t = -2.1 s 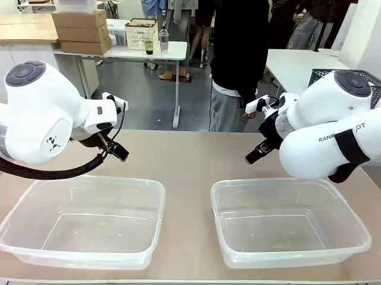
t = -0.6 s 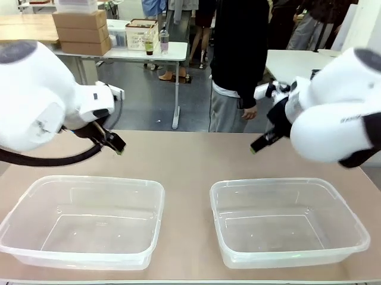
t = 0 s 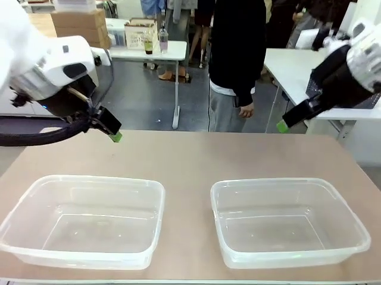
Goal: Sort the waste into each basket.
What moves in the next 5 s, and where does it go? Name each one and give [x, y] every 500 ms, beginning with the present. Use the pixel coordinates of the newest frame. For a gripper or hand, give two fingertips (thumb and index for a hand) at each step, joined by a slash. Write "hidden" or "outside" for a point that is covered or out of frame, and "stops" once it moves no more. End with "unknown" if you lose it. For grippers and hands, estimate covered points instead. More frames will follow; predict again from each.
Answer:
dark gray perforated basket: [344, 89] [343, 89] [335, 102] [324, 133] [321, 148] stops
crushed red can: hidden [337, 77] [339, 86] [337, 117] [336, 134] [336, 135] [336, 135] hidden hidden [310, 148] [302, 145]
crushed red can: hidden [336, 91] [334, 101] [331, 130] [329, 146] [329, 147] [329, 148] [329, 148] hidden hidden hidden
crushed black can: hidden hidden [303, 106] [298, 123] [295, 136] [294, 136] hidden hidden hidden hidden hidden
hand on the left: [252, 113]/[248, 118] [205, 112]/[201, 118] [189, 118]/[186, 125] [188, 117]/[186, 123] outside outside outside outside outside outside outside
hand on the right: outside [320, 75]/[327, 74] [323, 83]/[332, 81] [329, 108]/[339, 107] outside outside outside outside outside outside outside
robot's left gripper: [118, 139]/[90, 129] [74, 93]/[64, 105] [54, 82]/[52, 110] [41, 66]/[45, 97] [43, 70]/[46, 100] outside outside outside [16, 174]/outside [16, 174]/outside [35, 192]/[7, 192]
robot's right gripper: [306, 119]/[280, 129] [319, 124]/[315, 110] [327, 123]/[334, 94] [332, 125]/[338, 99] [332, 124]/[338, 99] [246, 137]/[233, 121] [189, 176]/[165, 174] [185, 204]/[150, 204] [190, 219]/[152, 217] [191, 217]/[154, 216] [184, 210]/[148, 210]

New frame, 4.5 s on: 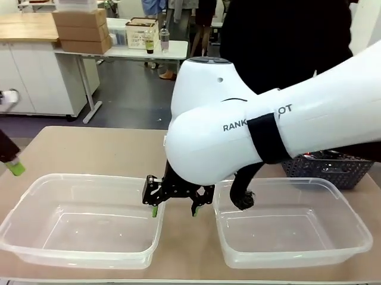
clear plastic bin: [83, 221] [83, 221] [83, 220] [81, 218] [81, 216] [85, 209] [95, 199] [108, 191] [128, 180] [175, 159] [198, 157]
crushed red can: [310, 148] [302, 145] [299, 144] [301, 146] [303, 147] [303, 148] [304, 148] [304, 148] [302, 146] [303, 146] [308, 148]
crushed red can: hidden hidden [311, 152] [311, 154] [311, 154] [311, 153] [311, 151] hidden hidden [308, 133] [309, 128]
crumpled clear plastic cup: hidden hidden [320, 148] [328, 146] [335, 146] [348, 144] [342, 143] [327, 141] [318, 140] [318, 140] [317, 143]
hand on the left: outside outside outside outside [304, 138]/[299, 142] [302, 132]/[298, 140] [300, 123]/[297, 135] [302, 122]/[302, 135] [299, 122]/[301, 135] [300, 125]/[302, 139] [309, 134]/[308, 153]
hand on the right: outside outside [321, 142]/[328, 151] outside outside [309, 150]/[320, 158] [301, 144]/[318, 152] [299, 134]/[310, 140] [300, 125]/[306, 132] [311, 118]/[319, 127] [313, 119]/[325, 128]
robot's left gripper: [16, 174]/outside [35, 192]/[7, 192] [33, 201]/[21, 201] [31, 200]/[27, 200] [36, 198]/[34, 198] [34, 192]/[32, 192] [56, 169]/[54, 169] [64, 163]/[62, 163] [74, 157]/[72, 157] [123, 139]/[120, 139] [136, 146]/[133, 146]
robot's right gripper: [191, 217]/[154, 216] [184, 210]/[148, 210] [169, 223]/[152, 224] [165, 220]/[160, 221] [159, 222]/[157, 222] [160, 216]/[158, 216] [189, 198]/[187, 198] [197, 195]/[195, 195] [206, 189]/[204, 189] [253, 160]/[251, 159] [258, 158]/[257, 158]

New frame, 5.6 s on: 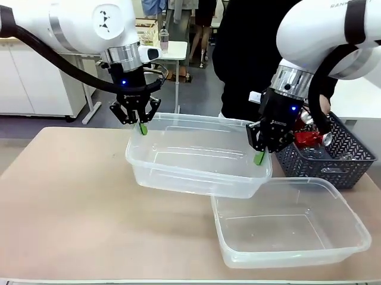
crushed red can: [312, 139] hidden hidden [194, 130] [191, 163] [196, 173] [198, 174] [199, 175] [200, 175] [201, 175] [199, 169]
crushed red can: [302, 120] [301, 116] [302, 117] [304, 118] hidden [201, 107] [206, 137] [210, 155] [211, 155] [213, 156] [211, 150]
crushed black can: hidden hidden hidden [323, 115] hidden hidden hidden [226, 96] [177, 124] [159, 161] [159, 158]
hand on the left: outside outside outside [212, 115]/[197, 121] [225, 84]/[219, 100] [208, 94]/[197, 119] [240, 89]/[231, 108] [235, 86]/[223, 105] [203, 90]/[195, 106] [205, 100]/[210, 103] [191, 103]/[200, 108]
hand on the right: [311, 111]/[324, 116] outside outside [313, 109]/[324, 112] [305, 107]/[312, 114] [294, 133]/[297, 145] [273, 104]/[274, 112] [260, 87]/[261, 93] outside outside [252, 89]/[251, 97]

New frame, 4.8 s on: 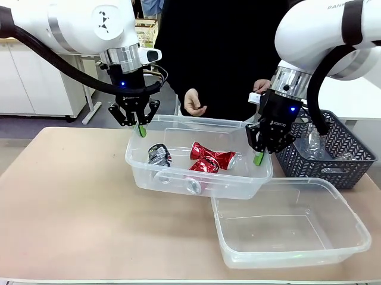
clear plastic bin: [199, 156] [195, 141] [191, 125] [190, 118] [190, 116] [190, 116] [189, 116] [189, 118] [188, 118] [188, 119] [179, 117]
crushed red can: [201, 175] [197, 159] [193, 142] [192, 134] [192, 132] [192, 133] [191, 133] [191, 134] [190, 134] [191, 135] [183, 133]
crushed red can: [213, 156] [209, 140] [204, 124] [203, 117] [203, 115] [204, 115] [204, 116] [204, 118] [203, 117] [204, 119] [194, 117]
crushed black can: [160, 163] [158, 149] [156, 135] [156, 128] [155, 126] [157, 127] [157, 127] [157, 128] [155, 128] [155, 129] [148, 128]
hand on the left: [198, 106]/[206, 107] [180, 97]/[191, 110] [162, 87]/[175, 114] [156, 84]/[170, 114] [155, 81]/[170, 111] [158, 81]/[173, 109] [158, 86]/[174, 107] [158, 88]/[174, 108] [156, 87]/[173, 106] [156, 87]/[174, 107] [148, 87]/[165, 106]
hand on the right: [255, 89]/[257, 93] [247, 90]/[242, 103] [238, 90]/[227, 113] [235, 90]/[221, 116] [235, 88]/[221, 113] [234, 87]/[222, 113] [232, 88]/[221, 114] [231, 90]/[219, 115] [230, 89]/[217, 113] [230, 90]/[215, 115] [220, 90]/[208, 113]
robot's left gripper: [144, 136]/[142, 136] [144, 136]/[142, 136] [141, 102]/[139, 102] [144, 105]/[142, 105] [143, 103]/[141, 103] [154, 98]/[130, 99] [151, 74]/[129, 77] [149, 90]/[122, 95] [149, 82]/[122, 88] [147, 77]/[120, 84] [88, 45]/[76, 79]
robot's right gripper: [258, 165]/[256, 165] [258, 164]/[256, 164] [247, 123]/[245, 123] [242, 124]/[241, 124] [242, 122]/[241, 121] [254, 112]/[229, 106] [263, 88]/[239, 79] [283, 88]/[257, 75] [280, 84]/[255, 71] [283, 79]/[259, 63] [375, 94]/[367, 44]

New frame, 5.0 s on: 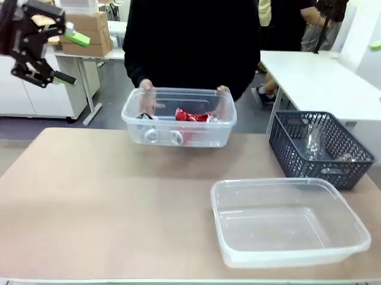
clear plastic bin: [179, 117] [157, 100] [107, 105] [57, 131] [49, 143] [48, 146] stops
clear plastic bin: [288, 222] [288, 222] [288, 222] [288, 222] [288, 222] [288, 222] [288, 222] [288, 223] [286, 221] [267, 205] [221, 169]
crushed red can: [183, 133] [151, 113] hidden hidden [68, 154] stops
crushed red can: [194, 117] [163, 101] hidden hidden [60, 142] stops
crushed black can: [148, 128] [132, 100] hidden hidden hidden hidden hidden hidden hidden hidden [70, 131]
clear bottle with blue cap: [338, 160] [338, 160] [338, 160] [338, 160] [338, 160] [338, 160] [338, 160] [337, 159] [335, 158] [329, 155] [327, 155]
crumpled clear plastic cup: [313, 142] [313, 142] [313, 142] [313, 142] [313, 142] [313, 142] [315, 141] [319, 138] [320, 138] [313, 141] hidden
hand on the left: [148, 87]/[165, 106] outside outside [63, 97]/[55, 103] [76, 104]/[70, 108] outside outside outside [323, 138]/[304, 150] [321, 137]/[308, 145] outside
hand on the right: [220, 90]/[208, 113] [197, 80]/[189, 113] [188, 86]/[185, 114] [213, 111]/[214, 123] [232, 127]/[235, 134] [238, 129]/[241, 136] [261, 129]/[265, 136] [300, 129]/[305, 137] [329, 131]/[336, 139] [324, 137]/[336, 145] outside
robot's left gripper: [88, 45]/[76, 79] [91, 55]/[81, 91] [235, 149]/[202, 173] [251, 161]/[216, 183] [236, 208]/[200, 220] [237, 221]/[201, 228] [224, 226]/[220, 227] [226, 223]/[215, 226] [220, 222]/[217, 222] [200, 201]/[198, 202] [144, 166]/[142, 168]
robot's right gripper: [375, 94]/[367, 44] outside outside/[358, 184] outside/[349, 189] [379, 217]/[335, 199] [376, 225]/[334, 215] [356, 225]/[340, 221] [346, 220]/[345, 220] [348, 223]/[345, 222] [340, 215]/[337, 214] [282, 159]/[279, 158]

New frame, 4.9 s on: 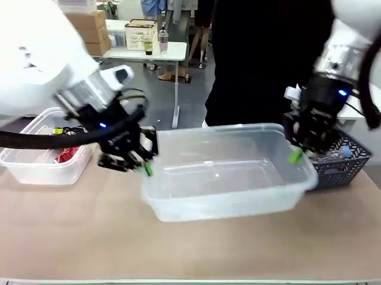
clear plastic bin: [226, 172] [198, 159] stops
clear bottle with blue cap: [329, 156] [318, 153] [318, 155] [318, 156] [299, 131] [199, 82] [180, 135] [181, 151] [180, 154] stops
crumpled clear plastic cup: hidden [304, 123] [304, 132] [302, 128] [304, 135] [306, 136] [289, 105] [244, 78] [234, 111] [233, 150] [233, 151]
clear plastic cup: hidden hidden [304, 141] [304, 141] [304, 141] [304, 141] [304, 120] hidden hidden [273, 80] [198, 68]
hand on the left: outside [327, 154]/[324, 163] [304, 129]/[302, 144] outside outside [207, 71]/[201, 87] [204, 114]/[196, 122] [225, 79]/[223, 95] [222, 78]/[225, 91] [224, 77]/[227, 94] [201, 57]/[194, 88]
hand on the right: outside [302, 118]/[309, 128] [320, 124]/[329, 139] [314, 155]/[335, 160] [301, 116]/[304, 122] [298, 126]/[315, 141] [305, 105]/[316, 122] outside outside outside [233, 68]/[227, 84]
robot's left gripper: [154, 173]/[151, 175] [134, 151]/[131, 152] [141, 153]/[139, 154] stops
robot's right gripper: [294, 164]/[292, 163] [261, 160]/[258, 159] stops

